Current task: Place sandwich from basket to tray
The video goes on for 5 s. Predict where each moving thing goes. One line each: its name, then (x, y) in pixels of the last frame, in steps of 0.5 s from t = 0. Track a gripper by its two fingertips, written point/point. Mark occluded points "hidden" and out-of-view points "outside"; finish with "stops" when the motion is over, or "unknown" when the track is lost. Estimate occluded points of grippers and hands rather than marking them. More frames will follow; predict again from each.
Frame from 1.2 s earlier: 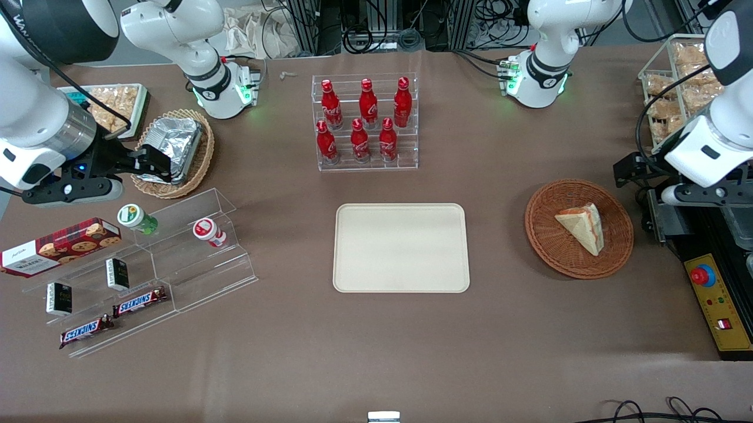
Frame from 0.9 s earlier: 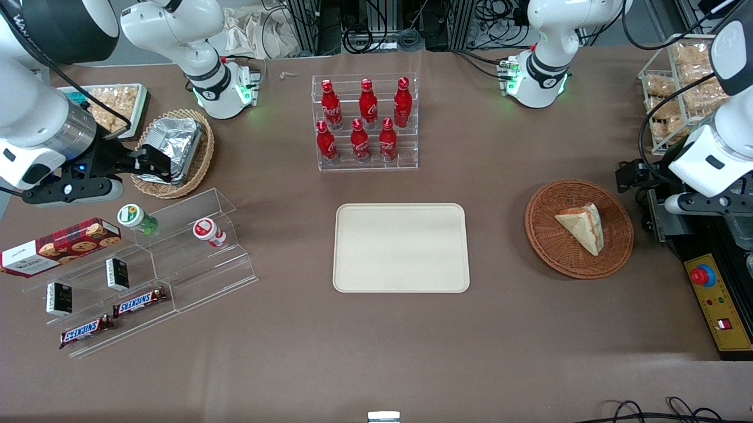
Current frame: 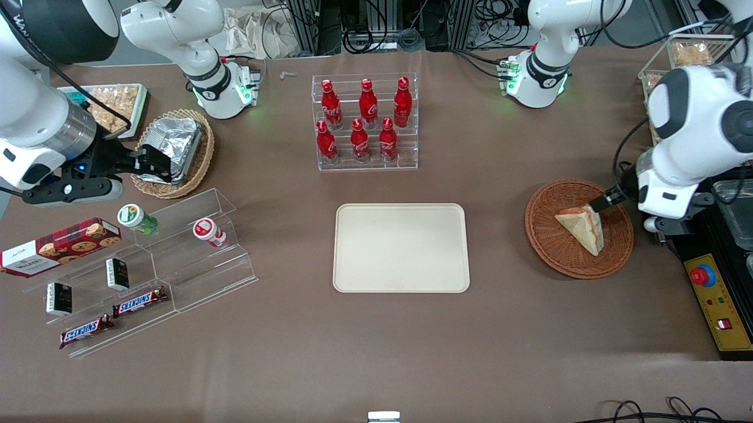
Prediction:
triangular sandwich: (584, 227) (584, 227) (584, 227) (584, 227) (584, 227) (585, 212) (588, 196) (574, 188) (502, 221) (470, 246) (456, 253)
gripper: (594, 207)/(626, 190) (588, 213)/(611, 192) (582, 222)/(603, 201) (578, 226)/(598, 206) (577, 225)/(588, 213) (592, 219)/(598, 212) (634, 183)/(641, 177) (570, 172)/(579, 169) (495, 204)/(503, 203) (467, 233)/(474, 232) (449, 243)/(456, 242)

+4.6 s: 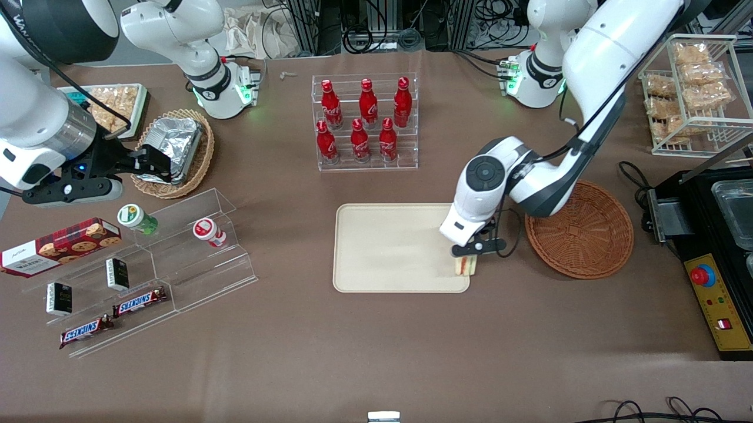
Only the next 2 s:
triangular sandwich: (465, 253) (452, 254) stops
gripper: (460, 239)/(467, 238) (447, 243)/(454, 242) (438, 244)/(463, 242) (448, 249)/(481, 241) (499, 210)/(537, 197)

